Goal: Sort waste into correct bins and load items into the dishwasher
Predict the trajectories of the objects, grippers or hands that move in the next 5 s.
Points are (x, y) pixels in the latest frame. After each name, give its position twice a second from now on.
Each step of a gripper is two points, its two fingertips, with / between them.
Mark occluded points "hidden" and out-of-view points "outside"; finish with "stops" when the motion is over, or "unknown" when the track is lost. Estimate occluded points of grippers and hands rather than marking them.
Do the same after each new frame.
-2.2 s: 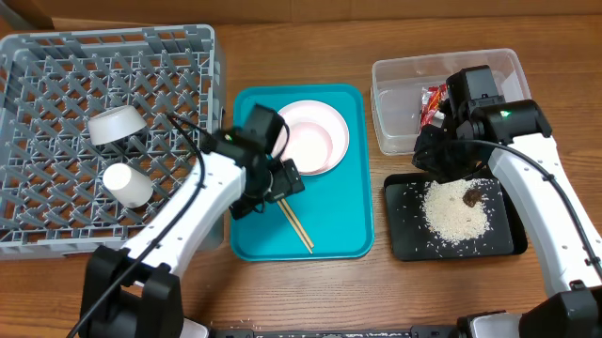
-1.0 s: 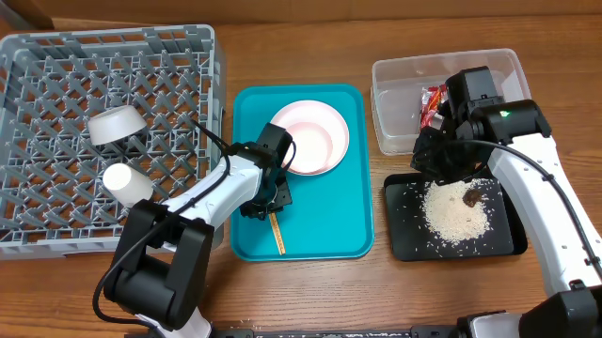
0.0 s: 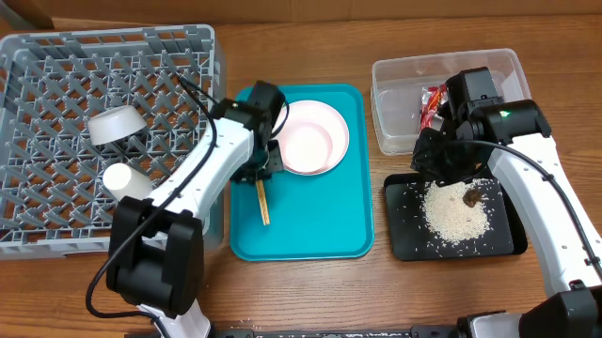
pair of wooden chopsticks: (258, 169) (224, 131) (187, 126) (204, 150) stops
pink bowl: (306, 143) (306, 143) (306, 143) (306, 143) (306, 143) (306, 143) (267, 99) (200, 76) (177, 88) (160, 95) (156, 112)
robot's left gripper: (257, 177)/(259, 177) (222, 136)/(225, 136) (186, 133)/(189, 133) (185, 122)/(214, 122) (295, 113)/(320, 124) (333, 159)/(335, 160) (308, 119)/(308, 119) (208, 75)/(208, 75) (180, 84)/(180, 84) (136, 107)/(142, 95) (117, 102)/(128, 87)
robot's right gripper: (413, 167)/(424, 171) (414, 168)/(424, 172) (414, 169)/(424, 172) (414, 169)/(424, 173) (443, 172)/(454, 177) (459, 174)/(470, 179) stops

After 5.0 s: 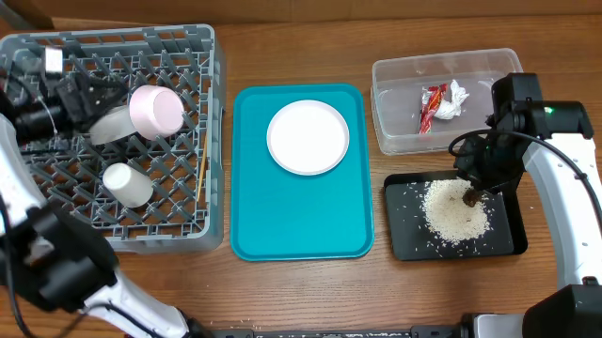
pale pink plate: (308, 137) (308, 137) (308, 137) (299, 129) (266, 103) (206, 69) (204, 100) (202, 109) (201, 115) stops
robot's left gripper: (117, 102)/(128, 87) (217, 100)/(262, 105) (312, 149)/(349, 172) (319, 175)/(319, 175) (299, 101)/(299, 101) (224, 68)/(224, 68) (206, 92)/(216, 86) (160, 108)/(198, 97) (146, 158)/(198, 145) (124, 197)/(185, 187) (128, 268)/(190, 259)
robot's right gripper: (460, 178)/(471, 183) (477, 178)/(500, 190) (482, 177)/(507, 192) (482, 177)/(507, 192) (481, 177)/(507, 192) (481, 177)/(507, 192) (481, 177)/(507, 192) (448, 150)/(483, 165) (421, 137)/(466, 146) (451, 161)/(503, 167) (456, 185)/(511, 190)

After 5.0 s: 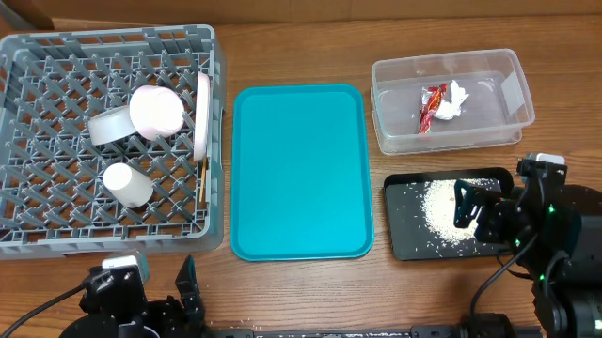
robot's left gripper: (128, 268)/(190, 259) (128, 268)/(190, 259) (128, 268)/(191, 259) (128, 268)/(191, 259) (128, 268)/(191, 259) (130, 250)/(191, 242) (173, 204)/(222, 205) (173, 198)/(222, 199) stops
robot's right gripper: (456, 185)/(511, 190) (466, 172)/(523, 175) (461, 181)/(517, 176) (443, 190)/(492, 189) stops

